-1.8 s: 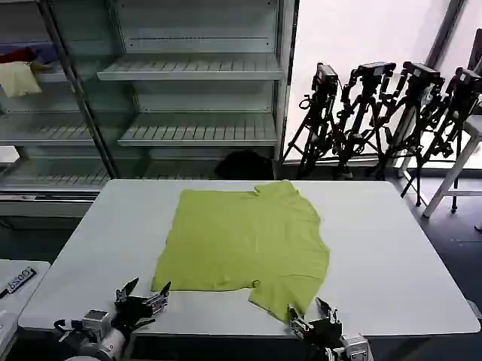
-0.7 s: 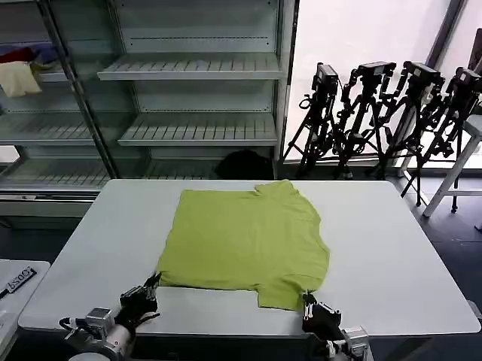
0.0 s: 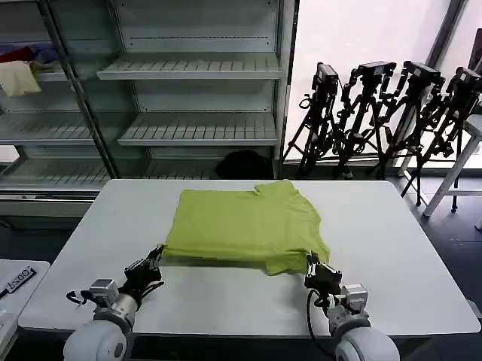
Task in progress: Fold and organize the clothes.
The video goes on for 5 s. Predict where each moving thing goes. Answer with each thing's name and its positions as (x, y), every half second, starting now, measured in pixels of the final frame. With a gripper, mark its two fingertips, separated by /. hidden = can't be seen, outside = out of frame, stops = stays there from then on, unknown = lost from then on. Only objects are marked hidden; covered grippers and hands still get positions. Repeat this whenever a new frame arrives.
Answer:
green T-shirt: (247, 226) (247, 224) (246, 223) (246, 223) (246, 223) (247, 224) (249, 225) (245, 232) (239, 241) (229, 249) (227, 251)
robot's left gripper: (162, 242)/(163, 242) (165, 235)/(165, 235) (153, 232)/(177, 231) (149, 238)/(174, 238) (152, 247)/(177, 247) (167, 252)/(167, 252) (177, 254)/(177, 254) (166, 254)/(166, 254) (148, 273)/(148, 273) (127, 280)/(156, 281) (117, 270)/(147, 269)
robot's right gripper: (302, 238)/(302, 238) (293, 227)/(293, 227) (287, 225)/(312, 221) (303, 237)/(328, 234) (318, 244)/(318, 244) (318, 245)/(318, 245) (318, 245)/(318, 245) (318, 252)/(318, 252) (309, 265)/(309, 265) (287, 274)/(313, 267) (291, 262)/(318, 257)

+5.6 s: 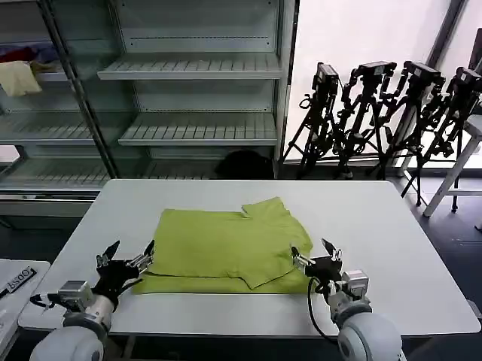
robot's left gripper: (126, 234)/(155, 234) (139, 215)/(164, 216) (144, 209)/(166, 211) (149, 206)/(170, 209) (152, 206)/(172, 209) (167, 210)/(167, 210) (168, 211)/(168, 211) (162, 204)/(162, 204) (152, 213)/(173, 214) (162, 209)/(183, 213) (168, 204)/(186, 208)
robot's right gripper: (290, 228)/(316, 224) (281, 204)/(305, 203) (272, 204)/(294, 202) (270, 206)/(291, 205) (277, 208)/(280, 207) (277, 209)/(277, 209) (276, 208)/(276, 208) (280, 202)/(280, 202) (286, 208)/(286, 208) stops

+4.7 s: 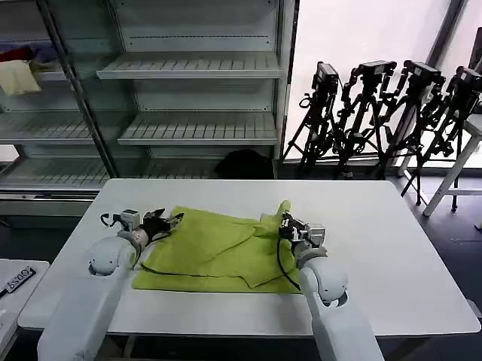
green T-shirt: (226, 253) (226, 253) (226, 252) (226, 251) (225, 254) (224, 261) (225, 265) (226, 265) stops
robot's left gripper: (165, 206)/(186, 210) (178, 207)/(179, 208) (181, 210)/(181, 210) (175, 206)/(175, 206) (172, 208)/(172, 208) (168, 232)/(168, 232) (168, 244)/(168, 244) (154, 242)/(178, 251) (145, 247)/(171, 251) (149, 257)/(160, 256) (162, 258)/(162, 258)
robot's right gripper: (282, 208)/(282, 208) (280, 208)/(280, 208) (280, 208)/(280, 208) (278, 209)/(278, 209) (283, 219)/(283, 219) (286, 236)/(286, 236) (280, 246)/(293, 244) (285, 252)/(311, 245) (297, 230)/(324, 225) (299, 220)/(326, 217) (302, 216)/(330, 214)

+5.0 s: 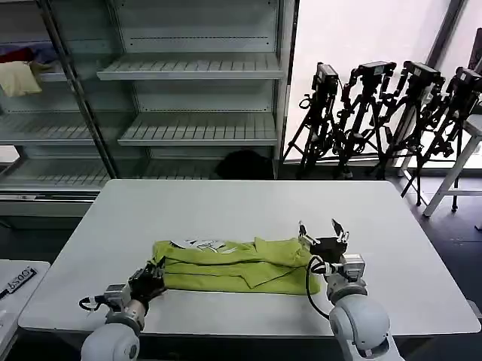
green T-shirt: (230, 265) (195, 265) (161, 264) (162, 265) (183, 266) (185, 268) stops
robot's left gripper: (162, 258)/(162, 258) (153, 251)/(153, 251) (77, 236)/(77, 236) (123, 231)/(123, 231) (185, 242)/(185, 242) (197, 248)/(224, 253) (217, 257)/(243, 263) (208, 247)/(234, 250) (130, 253)/(157, 251) (130, 261)/(155, 257) (150, 263)/(152, 262)
robot's right gripper: (302, 216)/(330, 214) (307, 215)/(335, 213) (308, 218)/(335, 217) (308, 223)/(335, 222) (306, 225)/(332, 223) stops

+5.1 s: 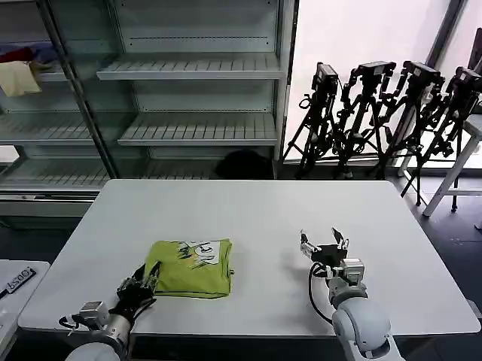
green T-shirt: (187, 269) (186, 269) (158, 268) (90, 257) (82, 251) (144, 261) (192, 262) (195, 262) (195, 262) (199, 263) (221, 262)
robot's left gripper: (153, 263)/(153, 263) (156, 261)/(156, 261) (125, 252)/(125, 252) (38, 226)/(38, 226) (91, 221)/(91, 221) (192, 247)/(192, 247) (227, 243)/(253, 254) (206, 233)/(233, 242) (161, 234)/(189, 238) (148, 236)/(176, 238) (146, 241)/(175, 242)
robot's right gripper: (303, 226)/(329, 223) (304, 227)/(331, 224) (308, 228)/(334, 226) (308, 231)/(334, 229) (312, 236)/(338, 235) (309, 241)/(334, 239) (288, 237)/(313, 235) (251, 244)/(275, 242) (234, 255)/(234, 255) (238, 253)/(238, 253) (261, 250)/(261, 250)

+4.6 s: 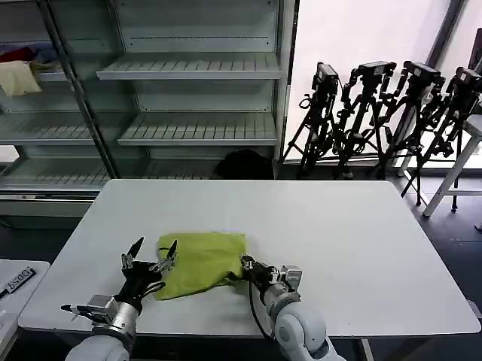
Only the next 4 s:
green T-shirt: (200, 263) (226, 262) (246, 261) stops
robot's left gripper: (146, 237)/(175, 239) (147, 242)/(175, 244) (148, 247)/(176, 248) (146, 251)/(174, 253) (147, 255)/(175, 256) (145, 254)/(173, 255) (144, 253)/(171, 253) (144, 254)/(172, 255) (143, 249)/(171, 249)
robot's right gripper: (241, 251)/(241, 251) (267, 251)/(267, 251) (277, 251)/(301, 251) (274, 260)/(299, 255) (277, 279)/(303, 271) (302, 271)/(329, 263) (333, 255)/(360, 250) (339, 253)/(367, 249) (338, 247)/(366, 242)

